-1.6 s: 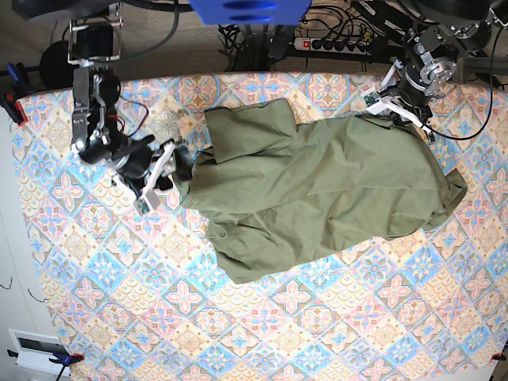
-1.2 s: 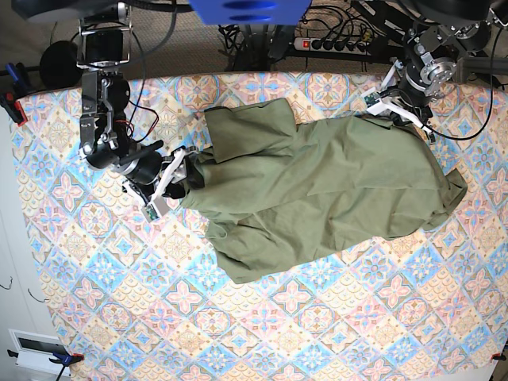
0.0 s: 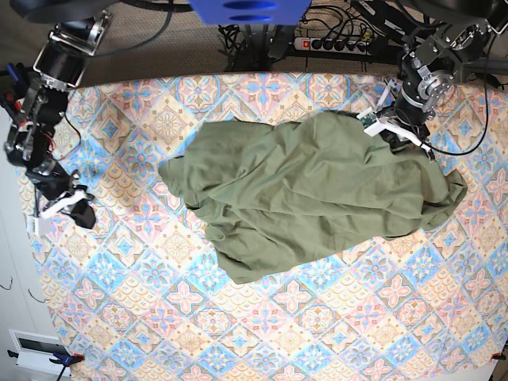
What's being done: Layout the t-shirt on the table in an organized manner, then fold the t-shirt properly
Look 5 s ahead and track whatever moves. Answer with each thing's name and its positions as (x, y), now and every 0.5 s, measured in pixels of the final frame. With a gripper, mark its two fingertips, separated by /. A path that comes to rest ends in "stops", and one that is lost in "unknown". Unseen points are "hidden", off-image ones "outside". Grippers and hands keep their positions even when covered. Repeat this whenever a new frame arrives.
robot's left gripper: (404, 148)/(403, 147) (404, 138)/(404, 137) (415, 113)/(407, 96) (436, 136)/(426, 117) (446, 118)/(437, 98) (415, 135)/(409, 115) (402, 129)/(401, 128) (370, 182)/(370, 181) (361, 214)/(355, 200) (419, 201)/(390, 183) (405, 167)/(384, 156)
robot's right gripper: (99, 215)/(99, 215) (162, 193)/(159, 194) (196, 178)/(177, 186) (205, 174)/(187, 182) (209, 147)/(192, 155) (201, 135)/(183, 143) (196, 132)/(179, 139) (194, 131)/(183, 136) stops

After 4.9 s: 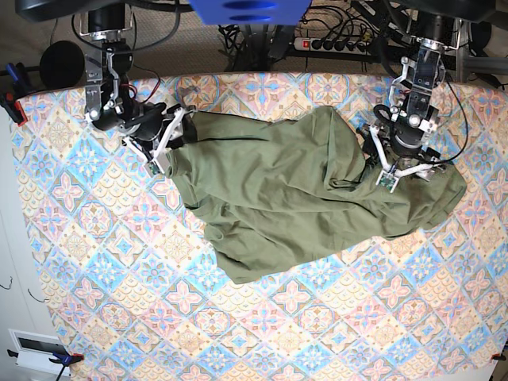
green t-shirt: (302, 188) (298, 189) (294, 190) (292, 191) stops
robot's left gripper: (414, 170)/(385, 155) (421, 208)/(420, 208) (407, 254)/(406, 253) (404, 258)/(383, 252) (451, 223)/(428, 223) (434, 172)/(413, 174) (419, 198)/(401, 204) (386, 207)/(369, 214) (372, 206)/(363, 210) (406, 208)/(406, 208) (404, 217)/(392, 222)
robot's right gripper: (193, 129)/(182, 133) (193, 129)/(181, 134) (193, 128)/(182, 133) (194, 129)/(183, 134) (195, 128)/(184, 133) (195, 128)/(184, 133) (196, 128)/(184, 133) (196, 128)/(184, 133) (196, 130)/(184, 135) (195, 141)/(184, 146) (196, 140)/(184, 145)

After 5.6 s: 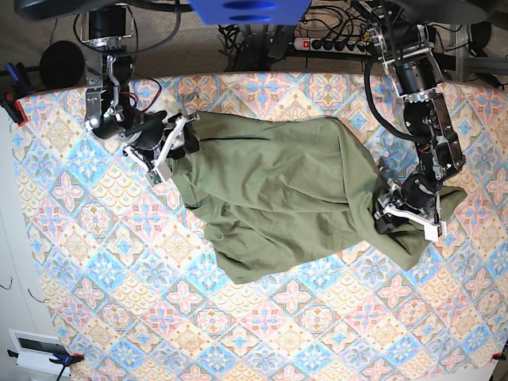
green t-shirt: (291, 193) (291, 193) (291, 192) (292, 190) (293, 190) (294, 191) (294, 196) (298, 199) (306, 195) stops
robot's left gripper: (391, 219)/(377, 226) (384, 219)/(371, 227) (375, 228)/(374, 229) (412, 213)/(411, 213) (417, 204)/(416, 205) (416, 204)/(415, 204) (431, 209)/(430, 209) (435, 200)/(434, 199) (435, 164)/(434, 164) (440, 157)/(439, 156) (440, 158)/(439, 158)
robot's right gripper: (196, 139)/(184, 144) (196, 139)/(184, 144) (195, 141)/(184, 146) (181, 166)/(165, 171) (181, 152)/(163, 157) (196, 144)/(182, 148) (142, 198)/(139, 198) (81, 200)/(79, 200) (169, 161)/(156, 167) (173, 147)/(158, 154) (184, 138)/(171, 144)

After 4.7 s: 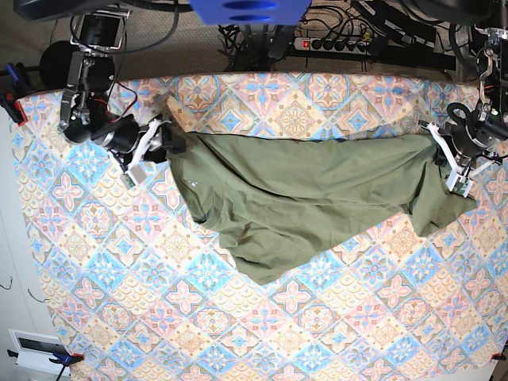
green t-shirt: (307, 194) (308, 195) (290, 200) (269, 223) (247, 255) (238, 234) (243, 205) (247, 200) stops
robot's left gripper: (440, 157)/(439, 156) (440, 163)/(438, 162) (439, 167)/(437, 167) (443, 214)/(442, 214) (437, 264)/(435, 264) (424, 184)/(422, 183) (440, 161)/(438, 161) (438, 159)/(408, 146) (431, 219)/(401, 219) (411, 226)/(382, 229) (410, 222)/(381, 224)
robot's right gripper: (181, 142)/(166, 149) (184, 153)/(182, 154) (130, 199)/(128, 200) (86, 250)/(85, 249) (76, 355)/(74, 355) (81, 207)/(79, 207) (80, 191)/(67, 192) (101, 242)/(88, 242) (117, 252)/(103, 253) (129, 232)/(115, 234) (111, 238)/(96, 236)

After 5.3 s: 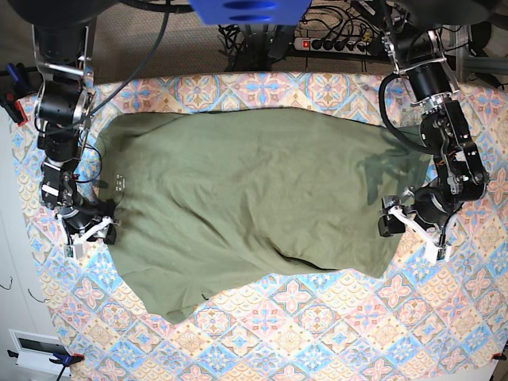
green t-shirt: (247, 199) (249, 199) (260, 190) (266, 181) (259, 177) (259, 177) (259, 178) (259, 182) (211, 265) (226, 322) (242, 226)
robot's left gripper: (410, 221)/(381, 224) (412, 216)/(384, 219) (413, 229)/(385, 233) (405, 238)/(380, 245) (371, 268)/(345, 275) (345, 260)/(320, 264) (356, 260)/(330, 266) (335, 266)/(333, 266) (354, 378)/(352, 378) outside (398, 214)/(397, 214)
robot's right gripper: (115, 232)/(100, 230) (132, 230)/(129, 230) (115, 237)/(114, 238) (100, 185)/(99, 186) (93, 122)/(92, 123) (93, 122)/(92, 122) (93, 126)/(92, 127) (88, 155)/(87, 156) (45, 265)/(44, 265) (46, 311)/(45, 311) (106, 170)/(105, 171)

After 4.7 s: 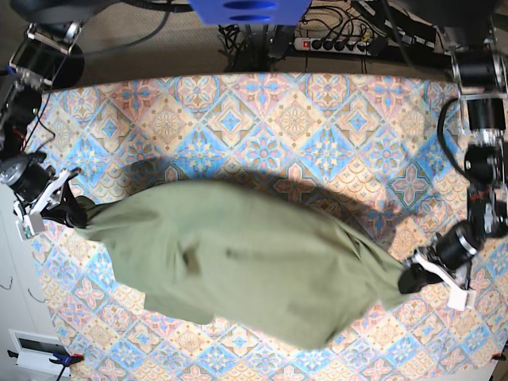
green t-shirt: (242, 254) (241, 207) (241, 194) (240, 193) (240, 193) (240, 193) (241, 193) (241, 193) (240, 192) (237, 189) (237, 189)
robot's left gripper: (407, 295)/(406, 295) (401, 189)/(399, 189) (404, 147)/(389, 143) (415, 172)/(393, 173) (381, 176)/(359, 176) (389, 156)/(367, 154) (393, 156)/(370, 154) (393, 156)/(370, 154) (408, 159)/(385, 159) (409, 156)/(386, 156) (396, 177)/(374, 174)
robot's right gripper: (81, 218)/(80, 219) (102, 148)/(101, 149) (96, 109)/(84, 114) (81, 120)/(68, 124) (85, 129)/(72, 133) (93, 171)/(80, 176) (129, 173)/(111, 182) (127, 165)/(116, 170) (109, 164)/(109, 164) (106, 132)/(106, 133) (110, 116)/(109, 117)

